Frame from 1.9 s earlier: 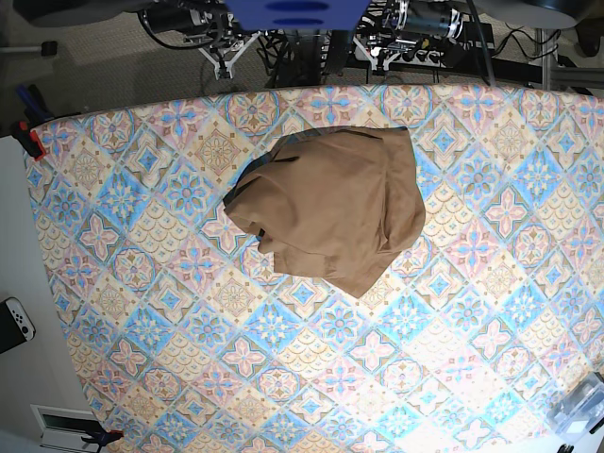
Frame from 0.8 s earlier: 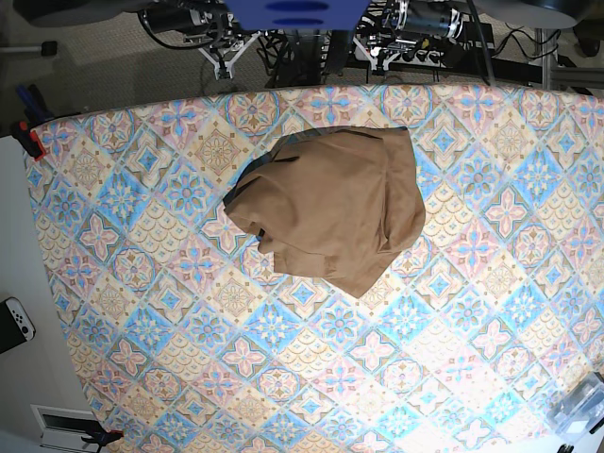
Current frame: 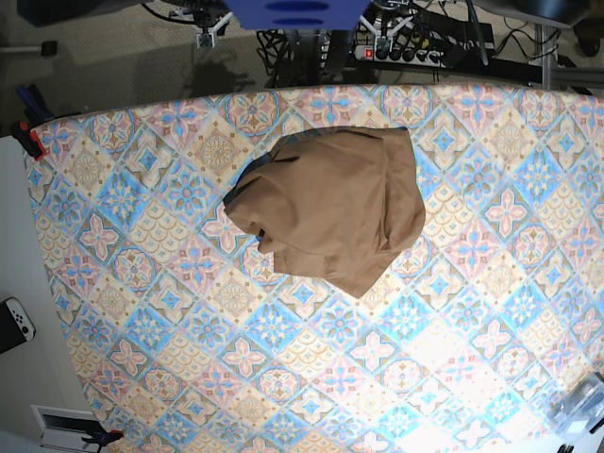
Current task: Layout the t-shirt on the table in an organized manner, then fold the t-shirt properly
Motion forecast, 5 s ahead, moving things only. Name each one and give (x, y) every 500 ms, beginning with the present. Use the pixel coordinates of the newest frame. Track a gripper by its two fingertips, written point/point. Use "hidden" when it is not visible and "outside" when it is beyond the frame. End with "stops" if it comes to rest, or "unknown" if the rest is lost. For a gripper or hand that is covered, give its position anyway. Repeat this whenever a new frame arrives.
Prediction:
brown t-shirt: (332, 205) (332, 205) (332, 205) (332, 205) (332, 205) (332, 205) (332, 205) (332, 205) (333, 205) (336, 204) (299, 215)
robot's left gripper: (368, 41)/(367, 41) (380, 50)/(379, 50) (386, 68)/(385, 68) (403, 98)/(401, 98) (420, 154)/(419, 154) (435, 175)/(434, 175) (444, 185)/(430, 185) (461, 184)/(443, 185) stops
robot's right gripper: (216, 33)/(216, 33) (203, 29)/(203, 29) (169, 57)/(169, 57) (151, 78)/(151, 78) (169, 109)/(168, 109) (197, 123)/(196, 123) (219, 174)/(203, 179) (257, 201)/(232, 213) (255, 220)/(231, 232) (280, 172)/(260, 185) (218, 229)/(215, 230)

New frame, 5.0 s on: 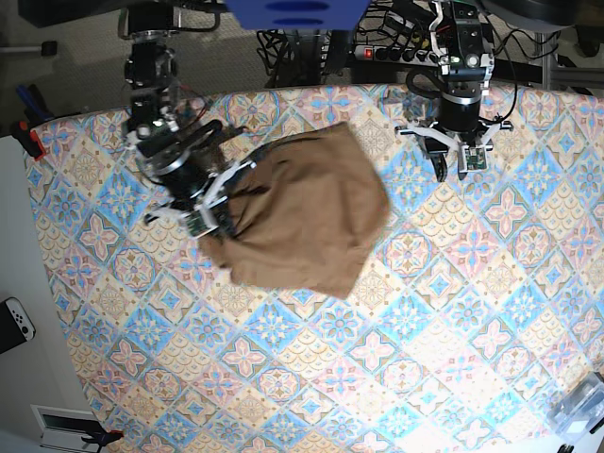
brown t-shirt: (299, 215) (247, 243) (272, 232) (297, 221) (312, 220) (314, 235) (316, 250) (316, 255) (326, 252) (346, 241) (367, 227)
robot's left gripper: (460, 184)/(442, 186) (450, 185)/(432, 186) (434, 183)/(416, 183) (400, 194)/(382, 192) (409, 193)/(392, 191) (410, 199)/(392, 197) (372, 225)/(333, 218) (365, 214)/(331, 215) (349, 238)/(347, 238) (466, 263)/(464, 263) (484, 206)/(482, 206)
robot's right gripper: (218, 229)/(215, 230) (188, 275)/(185, 275) (159, 316)/(155, 316) (265, 246)/(262, 248) (305, 291)/(300, 294) (310, 264)/(270, 284) (303, 227)/(265, 245) (282, 225)/(245, 243) (245, 236)/(206, 249) (246, 227)/(207, 239) (291, 166)/(259, 183)

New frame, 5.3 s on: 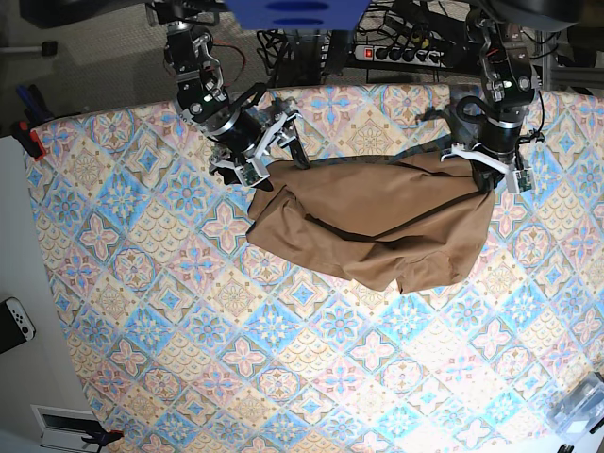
brown t-shirt: (379, 219) (339, 240) (308, 256) (316, 251) (323, 246) (324, 246) (324, 247) (324, 247) (323, 248) (324, 249) (314, 243)
robot's left gripper: (487, 197)/(485, 197) (468, 193)/(466, 193) (436, 260)/(434, 261) (438, 243)/(436, 243) (443, 256)/(432, 258) (456, 233)/(423, 237) (456, 226)/(421, 228) (455, 223)/(420, 224) (454, 223)/(419, 224) (447, 204)/(411, 204) (403, 179)/(381, 176)
robot's right gripper: (293, 159)/(262, 175) (235, 210)/(233, 211) (169, 279)/(168, 280) (175, 267)/(174, 267) (198, 303)/(190, 306) (178, 287)/(144, 296) (200, 215)/(171, 220) (204, 206)/(175, 210) (215, 238)/(193, 246) (172, 260)/(171, 260) (159, 259)/(158, 260)

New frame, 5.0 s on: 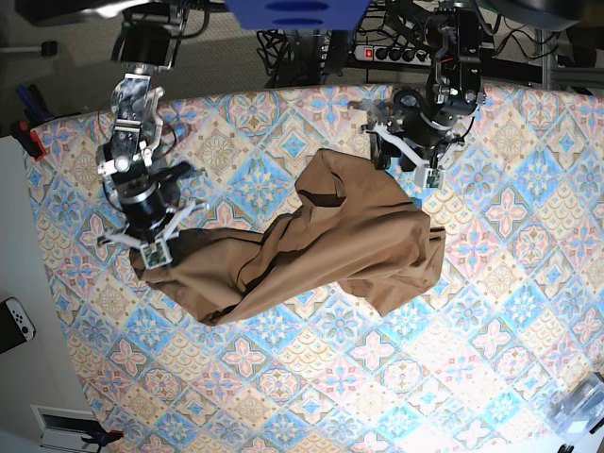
brown t-shirt: (314, 243) (314, 244) (310, 250) (294, 285) (320, 363) (335, 408) (327, 367) (313, 307) (332, 275) (340, 260) (347, 247)
robot's left gripper: (403, 179)/(381, 176) (384, 201)/(349, 195) (355, 197)/(352, 196) (399, 315)/(396, 314) (439, 418)/(435, 417) outside outside (445, 269)/(442, 268) (443, 176)/(440, 175) (438, 140)/(436, 138) (448, 125)/(445, 123)
robot's right gripper: (159, 259)/(158, 260) (160, 259)/(159, 260) (159, 260)/(158, 260) (144, 327)/(143, 328) (143, 395)/(141, 395) (146, 409)/(145, 409) (139, 364)/(138, 364) (161, 260)/(160, 260) (167, 237)/(152, 237) (164, 289)/(146, 291) (236, 264)/(220, 271)

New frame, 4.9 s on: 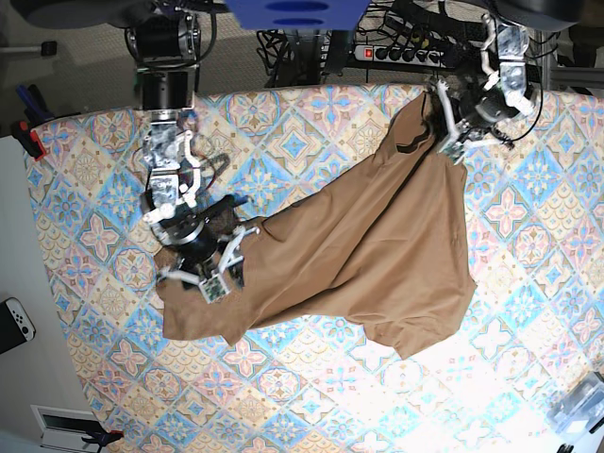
brown t-shirt: (347, 247) (347, 247) (347, 247) (347, 247) (354, 251) (362, 254) (362, 246) stops
robot's left gripper: (447, 125)/(444, 123) (450, 126)/(447, 124) (447, 129)/(445, 127) (448, 129)/(445, 128) (448, 130)/(445, 128) (449, 134)/(447, 133) stops
robot's right gripper: (228, 277)/(210, 284) (250, 291)/(234, 298) (261, 316)/(245, 322) (265, 287)/(250, 292) (255, 289)/(254, 289) (204, 349)/(204, 349) (177, 250)/(177, 250) (273, 260)/(248, 275) (308, 231)/(284, 243) (308, 215)/(285, 226) (310, 240)/(287, 252)

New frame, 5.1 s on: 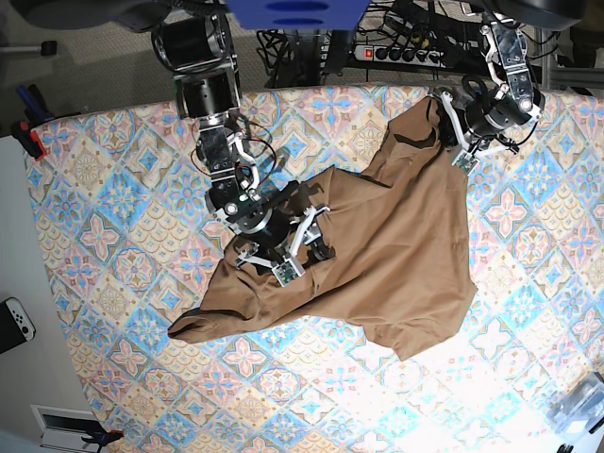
brown t-shirt: (362, 246) (362, 246) (362, 246) (362, 246) (362, 246) (362, 246) (362, 246) (362, 246) (361, 246) (338, 241) (325, 238)
robot's right gripper: (310, 248)/(287, 260) (312, 244)/(289, 256) (330, 221)/(309, 235) (318, 246)/(296, 258) (326, 258)/(302, 271) (330, 258)/(307, 273) (331, 261)/(309, 276) (319, 260)/(318, 261) (264, 311)/(263, 311) (184, 223)/(183, 223) (112, 175)/(110, 175)

